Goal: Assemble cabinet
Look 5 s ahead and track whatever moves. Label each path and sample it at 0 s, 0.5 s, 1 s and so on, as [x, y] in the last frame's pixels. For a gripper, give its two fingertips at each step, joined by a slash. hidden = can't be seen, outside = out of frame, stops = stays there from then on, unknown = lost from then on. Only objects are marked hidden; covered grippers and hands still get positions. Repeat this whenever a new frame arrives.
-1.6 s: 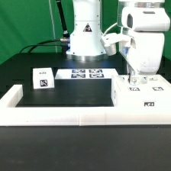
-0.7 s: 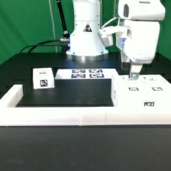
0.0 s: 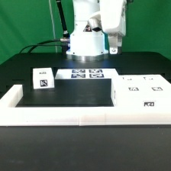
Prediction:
gripper: [115, 54]/[117, 54] [114, 56]/[119, 55] [112, 58]/[131, 56] [111, 64]/[138, 61] [119, 67]/[147, 63] [121, 77]/[149, 74] [120, 78]/[147, 75] [115, 89]/[145, 87] [116, 91]/[145, 88] [119, 92]/[149, 89] [116, 94]/[145, 91]

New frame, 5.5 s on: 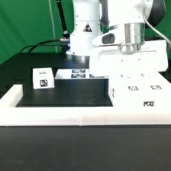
white cabinet body with doors: [142, 90] [141, 90] [141, 85] [142, 81] [144, 79] [144, 79] [145, 76] [145, 77] [146, 81] stops
gripper: [126, 92]/[134, 92] [130, 92]/[130, 92] [131, 79]/[131, 79] [133, 67]/[133, 67] [135, 62]/[135, 62] [136, 61]/[136, 61] [139, 52]/[139, 52] [138, 50]/[138, 50] [141, 43]/[141, 43] [137, 46]/[148, 44] [112, 48]/[142, 45]

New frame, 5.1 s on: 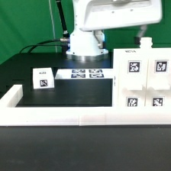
white cabinet top block: [43, 78] [43, 78] [43, 78] [43, 78] [43, 78] [43, 78] [43, 78] [44, 78] [49, 69] [62, 53] [79, 45]
gripper: [103, 49]/[132, 45] [58, 51]/[87, 46] [57, 52]/[87, 47] [34, 60]/[62, 59] [27, 63]/[54, 61] [28, 71]/[54, 69] [28, 78]/[53, 76] [32, 78]/[51, 76] [32, 69]/[50, 67] [55, 48]/[75, 47] [77, 37]/[100, 37]

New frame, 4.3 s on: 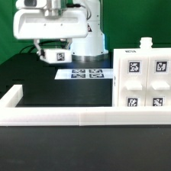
white cabinet top block: [56, 56] [73, 48] [90, 41] [104, 36] [122, 30] [140, 24] [150, 31] [151, 36] [150, 39] [148, 39] [147, 39]
gripper: [42, 56]/[62, 55] [70, 38]/[91, 38] [78, 38]/[102, 39] [89, 33]/[114, 33] [115, 25]/[141, 25] [122, 25]/[148, 26] [132, 33]/[158, 33] [131, 39]/[157, 38] [133, 39]/[159, 39] [133, 39]/[160, 39] [134, 40]/[162, 39]

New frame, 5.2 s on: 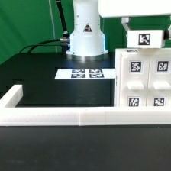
gripper: [135, 40]/[164, 39] [139, 40]/[165, 39] [144, 40]/[164, 39] [148, 40]/[161, 40] [152, 40]/[165, 39] [152, 28]/[169, 24] [152, 25]/outside [148, 26]/outside [146, 27]/outside [147, 25]/outside [149, 25]/[164, 25]

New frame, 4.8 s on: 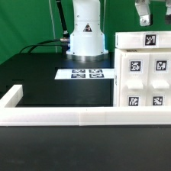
gripper: [149, 25]/[168, 25] [153, 26]/[155, 27] [158, 30]/[147, 32] [153, 39]/[144, 38] [150, 39]/[146, 38] [143, 38]/[151, 38] [139, 38]/[157, 39] [137, 38]/[160, 39] [133, 39]/[161, 39] [134, 39]/[163, 38] [136, 39]/[163, 37]

